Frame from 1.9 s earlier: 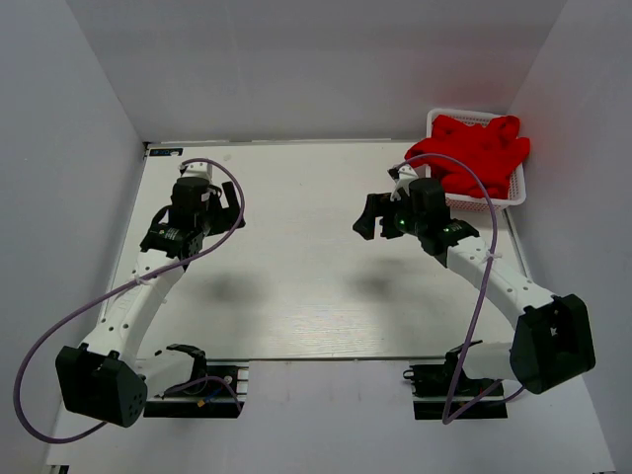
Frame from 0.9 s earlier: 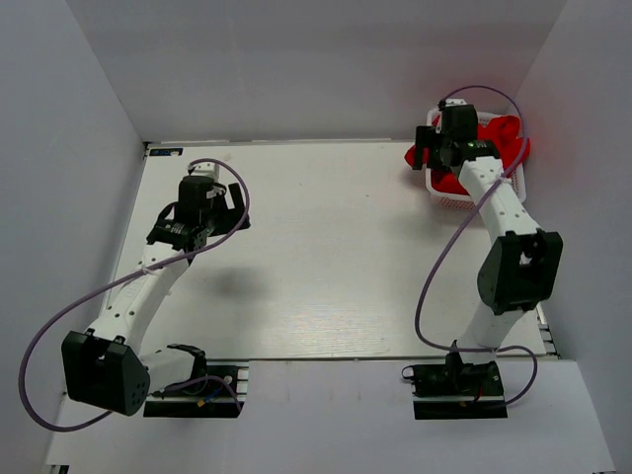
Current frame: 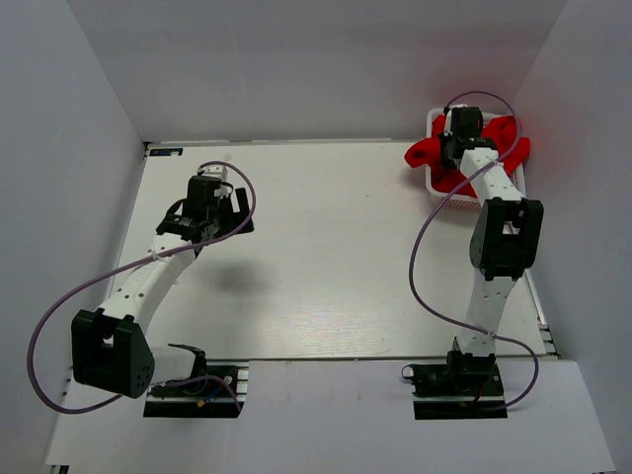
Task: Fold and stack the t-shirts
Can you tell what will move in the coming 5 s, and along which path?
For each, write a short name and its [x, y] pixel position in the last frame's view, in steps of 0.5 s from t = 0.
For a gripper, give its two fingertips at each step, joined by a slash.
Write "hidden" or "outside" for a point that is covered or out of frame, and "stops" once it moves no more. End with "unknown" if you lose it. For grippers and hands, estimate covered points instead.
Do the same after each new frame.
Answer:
red t-shirt: [468, 158] [465, 149] [460, 133] [424, 134] [372, 195] [330, 245] stops
robot's left gripper: [219, 227]/[251, 222] [222, 226]/[254, 221] [226, 223]/[258, 218] [229, 216]/[261, 213] [227, 209]/[259, 207] [230, 228]/[261, 224] [235, 247]/[265, 242] [255, 272]/[283, 272] [268, 278]/[287, 280] [278, 275]/[278, 275] [279, 274]/[279, 274]
robot's right gripper: [450, 163]/[453, 163] [460, 142]/[460, 142] [479, 83]/[479, 83] [434, 34]/[434, 34] [374, 71]/[374, 71] [379, 220]/[395, 223] [396, 213]/[425, 217] [374, 248]/[402, 244] [352, 257]/[377, 248] [344, 253]/[367, 243] [350, 251]/[359, 247]

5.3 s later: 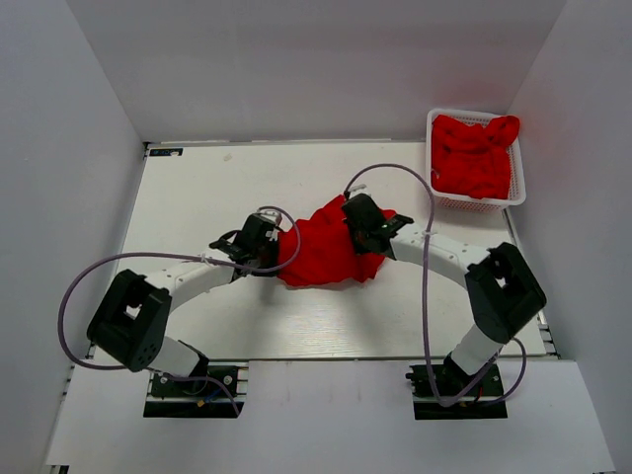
red t-shirt: [331, 245] [333, 226] [337, 195] [332, 210] [329, 241] [323, 246] [320, 221] stops
robot's left gripper: [278, 269]/[278, 269] [254, 187]/[254, 187] [187, 132]/[187, 132] [156, 139]/[156, 139] [221, 142]/[221, 142] [248, 175]/[248, 175] [219, 161]/[247, 154] [206, 179]/[237, 169] [216, 278]/[245, 265] [223, 295]/[248, 286] [240, 300]/[240, 300]
robot's right gripper: [363, 242]/[363, 242] [420, 190]/[420, 190] [492, 140]/[492, 140] [534, 131]/[534, 131] [444, 142]/[444, 142] [377, 148]/[377, 148] [353, 135]/[380, 131] [367, 146]/[399, 143] [390, 238]/[420, 244] [391, 247]/[421, 254] [387, 253]/[415, 262]

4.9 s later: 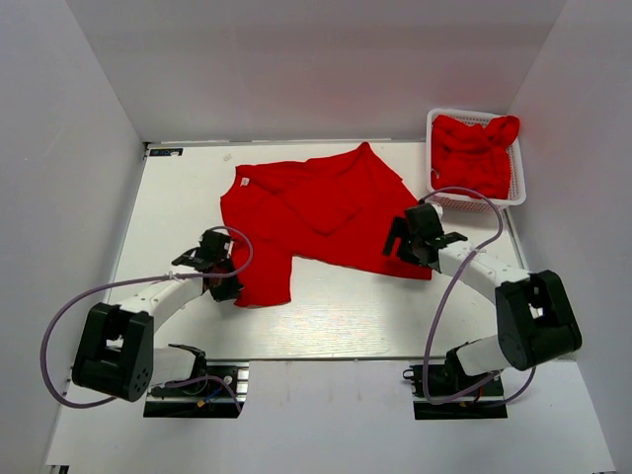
red t-shirt: [320, 220] [309, 237] [304, 250] [304, 251] [304, 251] [303, 252] [303, 252] [305, 250] [312, 238] [316, 207] [328, 205]
robot's left gripper: [239, 295]/[239, 295] [240, 328]/[240, 328] [224, 329]/[240, 320] [211, 345]/[244, 326] [224, 346]/[243, 334] [232, 342]/[232, 342] [233, 326]/[233, 326] [235, 320]/[235, 320] [242, 253]/[242, 253] [196, 161]/[196, 161] [109, 99]/[109, 99]
robot's right gripper: [388, 250]/[416, 258] [386, 261]/[412, 272] [386, 284]/[413, 295] [395, 278]/[423, 290] [401, 281]/[430, 293] [403, 283]/[432, 296] [405, 292]/[432, 305] [409, 291]/[423, 298] [414, 254]/[414, 254] [466, 168]/[466, 168] [542, 126]/[542, 126]

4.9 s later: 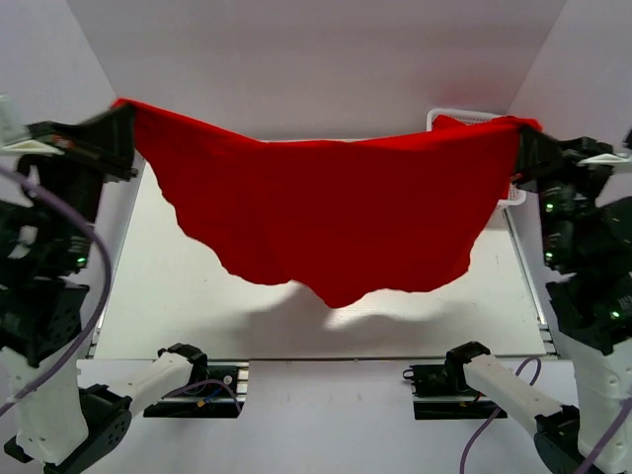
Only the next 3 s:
red t-shirt: [327, 203] [336, 214] [315, 245] [320, 267] [318, 240] [318, 224] [318, 224]
robot's left gripper: [124, 105]/[124, 105] [29, 116]/[29, 116] [35, 92]/[35, 92] [232, 111]/[232, 111] [244, 147]/[244, 147] [246, 149]/[246, 149] [238, 157]/[238, 157]
robot's right gripper: [531, 128]/[531, 128] outside [596, 148]/[596, 148] [426, 172]/[426, 172] [395, 162]/[395, 162] [399, 141]/[399, 141] [406, 139]/[406, 139]

